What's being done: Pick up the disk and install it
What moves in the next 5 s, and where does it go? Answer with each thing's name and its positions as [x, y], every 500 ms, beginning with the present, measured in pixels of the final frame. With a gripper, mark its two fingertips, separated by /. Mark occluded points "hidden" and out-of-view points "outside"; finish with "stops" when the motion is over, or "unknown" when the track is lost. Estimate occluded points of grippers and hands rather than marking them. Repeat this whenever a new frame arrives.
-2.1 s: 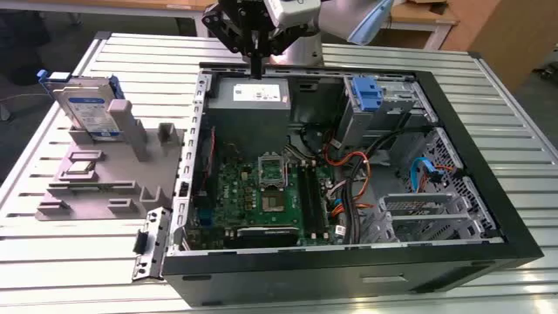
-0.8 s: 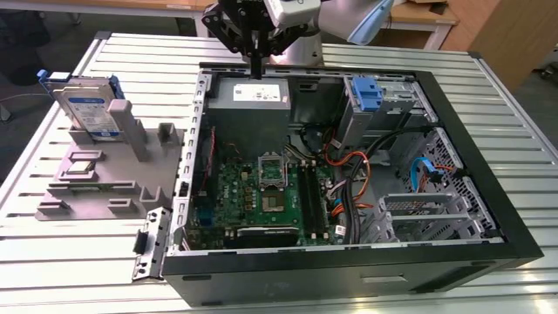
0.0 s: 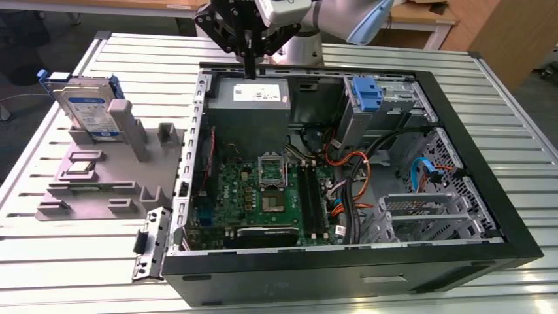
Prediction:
gripper: [252, 76]/[252, 76] [252, 76]/[252, 76] [251, 76]/[251, 76] [248, 76]/[248, 76] [244, 76]/[244, 76] [240, 76]/[240, 76] [238, 76]/[237, 76] stops

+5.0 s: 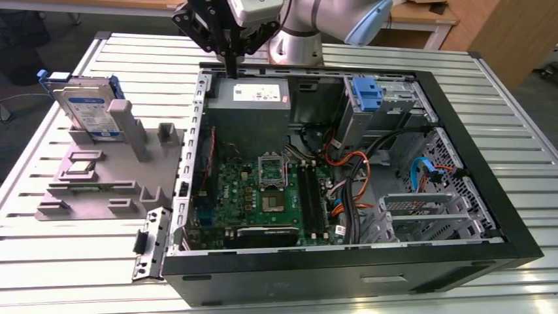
gripper: [234, 76]/[234, 75] [232, 75]/[232, 75] [227, 75]/[227, 75] [225, 75]/[225, 75] [225, 75]/[224, 75] [224, 75]/[224, 75] [221, 75]/[220, 75] [217, 75]/[216, 75] stops

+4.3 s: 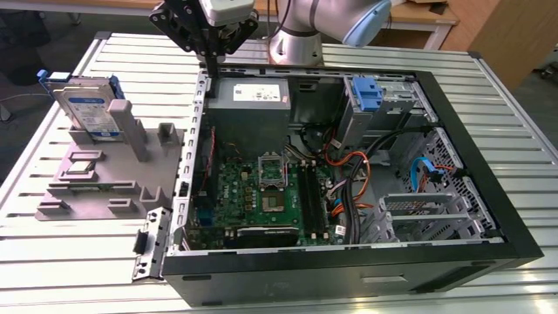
gripper: [216, 75]/[216, 75] [216, 75]/[216, 75] [213, 75]/[213, 75] [208, 75]/[208, 75] [204, 75]/[204, 75] [203, 75]/[203, 75] [202, 75]/[202, 75] stops

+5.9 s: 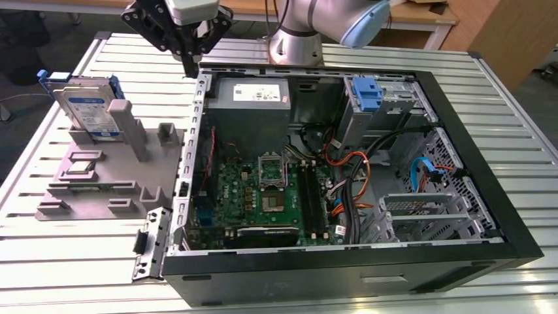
gripper: [195, 75]/[195, 75] [194, 75]/[194, 75] [193, 75]/[193, 75] [190, 75]/[190, 75] [187, 75]/[187, 75] [184, 75]/[184, 75] [182, 75]/[182, 75] [180, 75]/[180, 75] stops

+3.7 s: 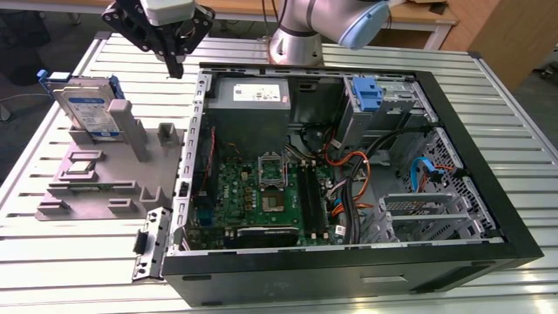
gripper: [179, 75]/[179, 75] [178, 75]/[178, 75] [177, 75]/[177, 75] [176, 75]/[176, 75] [174, 75]/[174, 75] [170, 76]/[170, 76] [164, 76]/[163, 76] [159, 76]/[159, 76] [155, 76]/[155, 76] [151, 76]/[151, 76] [149, 77]/[149, 77]

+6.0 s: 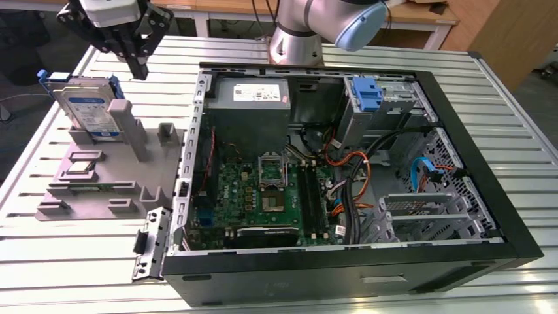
gripper: [143, 77]/[143, 77] [140, 77]/[140, 77] [135, 77]/[135, 77] [130, 77]/[130, 77] [127, 77]/[126, 77] [123, 77]/[123, 77] [120, 77]/[120, 77] [117, 77]/[117, 77] [114, 77]/[114, 77] [110, 78]/[110, 78] [106, 78]/[106, 78]

